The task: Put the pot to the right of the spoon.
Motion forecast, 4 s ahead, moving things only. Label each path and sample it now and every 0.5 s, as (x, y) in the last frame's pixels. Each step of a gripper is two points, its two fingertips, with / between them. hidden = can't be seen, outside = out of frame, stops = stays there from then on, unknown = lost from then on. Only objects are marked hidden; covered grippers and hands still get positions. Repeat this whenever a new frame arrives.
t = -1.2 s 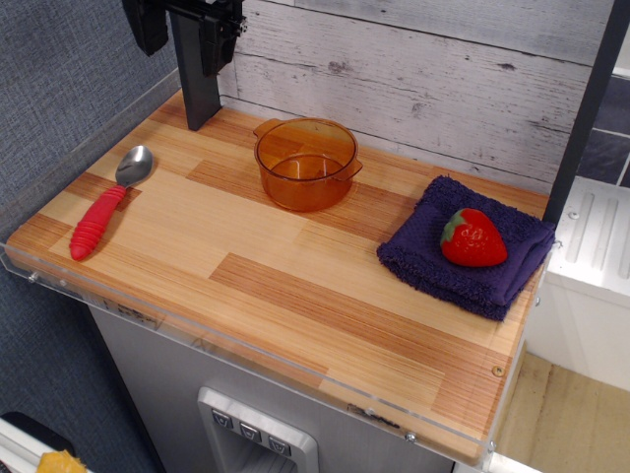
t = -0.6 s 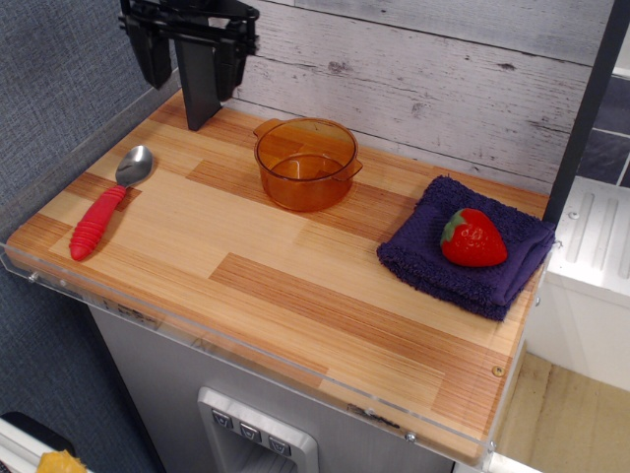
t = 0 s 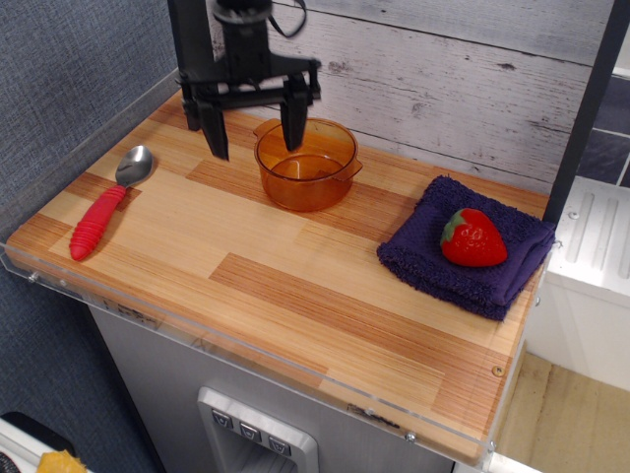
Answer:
orange transparent pot: (307, 165) (307, 165) (307, 167) (305, 174) (283, 177) (244, 198) (224, 228) (212, 255) (207, 263)
black robot gripper: (222, 160)/(293, 151) (234, 188)/(298, 181) (240, 192)/(283, 188) (248, 193)/(268, 191) (225, 198)/(241, 195) (182, 223)/(199, 220) (161, 256)/(179, 252) (148, 284)/(168, 277) (131, 289)/(173, 275)

